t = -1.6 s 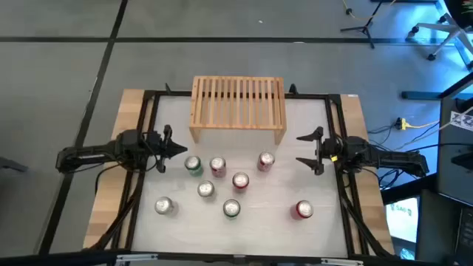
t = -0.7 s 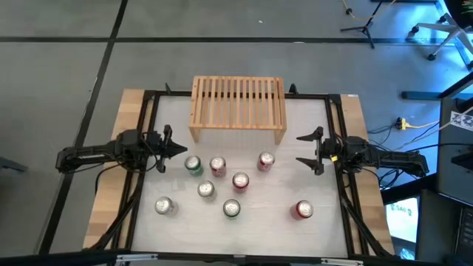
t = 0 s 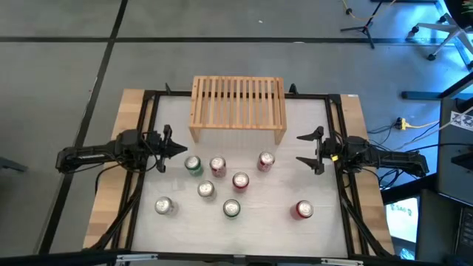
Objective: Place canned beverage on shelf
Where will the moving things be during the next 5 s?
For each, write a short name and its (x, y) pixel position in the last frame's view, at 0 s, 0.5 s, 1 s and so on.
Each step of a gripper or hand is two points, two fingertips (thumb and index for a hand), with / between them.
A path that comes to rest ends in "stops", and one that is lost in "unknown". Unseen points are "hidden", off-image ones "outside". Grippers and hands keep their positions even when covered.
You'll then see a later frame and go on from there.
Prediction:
robot's right gripper: (296, 158)/(296, 139) (301, 161)/(299, 141) (310, 174)/(299, 156) (323, 164)/(309, 148) (316, 153)/(303, 136) (280, 157)/(277, 138) (268, 161)/(267, 143) (266, 166)/(265, 148) (267, 172)/(265, 154) stops

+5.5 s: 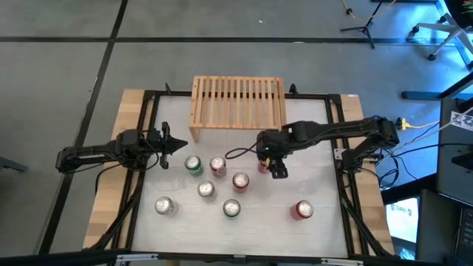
red soda can: (265, 161) (264, 144) (266, 111) (265, 89) (259, 87) (259, 87) (258, 87) (257, 86) (257, 84) stops
hand on the right: outside outside outside outside (296, 259)/(298, 250) (294, 257)/(297, 249) (292, 255)/(295, 247) (293, 255)/(296, 243) (296, 257)/(297, 239) outside outside
robot's right gripper: (268, 168)/(266, 153) (268, 151)/(266, 136) (273, 116)/(274, 101) (268, 94)/(271, 81) (260, 89)/(263, 76) (261, 90)/(264, 76) (260, 90)/(263, 77) (259, 90)/(262, 75) (258, 88)/(263, 70) (264, 81)/(270, 61) (276, 115)/(277, 93)

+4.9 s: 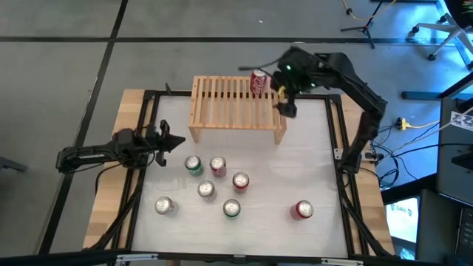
robot's left gripper: (185, 139)/(185, 139) (182, 132)/(182, 134) (191, 121)/(190, 128) (213, 123)/(213, 132) (212, 133)/(213, 140) (220, 143)/(221, 151) (207, 157)/(208, 164) (188, 159)/(193, 165) (189, 153)/(195, 158) (189, 153)/(195, 158) (187, 148)/(195, 153)
robot's right gripper: (275, 107)/(278, 87) (290, 145)/(286, 121) (288, 154)/(285, 132) (281, 162)/(278, 142) stops

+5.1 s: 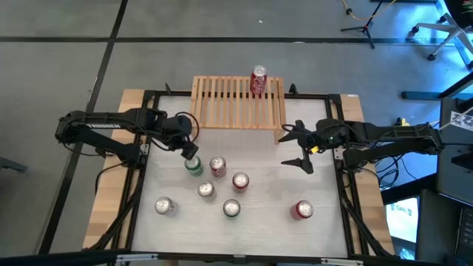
robot's left gripper: (187, 148)/(195, 154) (187, 150)/(195, 156) (185, 148)/(198, 158) (188, 152)/(200, 162) (189, 156)/(201, 168) (190, 155)/(202, 169) (188, 157)/(199, 171) (188, 156)/(199, 170) (190, 158)/(198, 168) (188, 159)/(196, 169) (189, 151)/(198, 160)

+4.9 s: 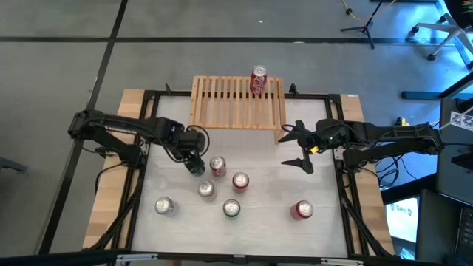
green soda can: (194, 164) (203, 145) (211, 126) (219, 112) (214, 93) (213, 92) (212, 92) (212, 93) (214, 97) stops
robot's left gripper: (188, 155)/(197, 164) (194, 134)/(203, 143) (201, 116)/(210, 125) (210, 101)/(219, 110) (204, 81)/(213, 88) (207, 84)/(216, 91) (204, 83)/(214, 91) (204, 84)/(214, 92) (209, 89)/(217, 98) (211, 87)/(215, 100) (212, 86)/(213, 99)

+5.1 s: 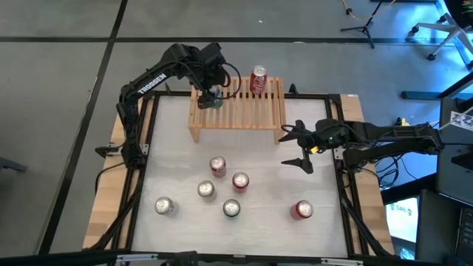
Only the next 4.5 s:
robot's left gripper: (212, 86)/(213, 99) (212, 86)/(213, 100) (212, 85)/(213, 100) (212, 85)/(213, 100) (212, 81)/(214, 99) (211, 74)/(214, 92) (209, 72)/(212, 90) (212, 64)/(215, 83) (215, 66)/(218, 85) (218, 71)/(222, 91)

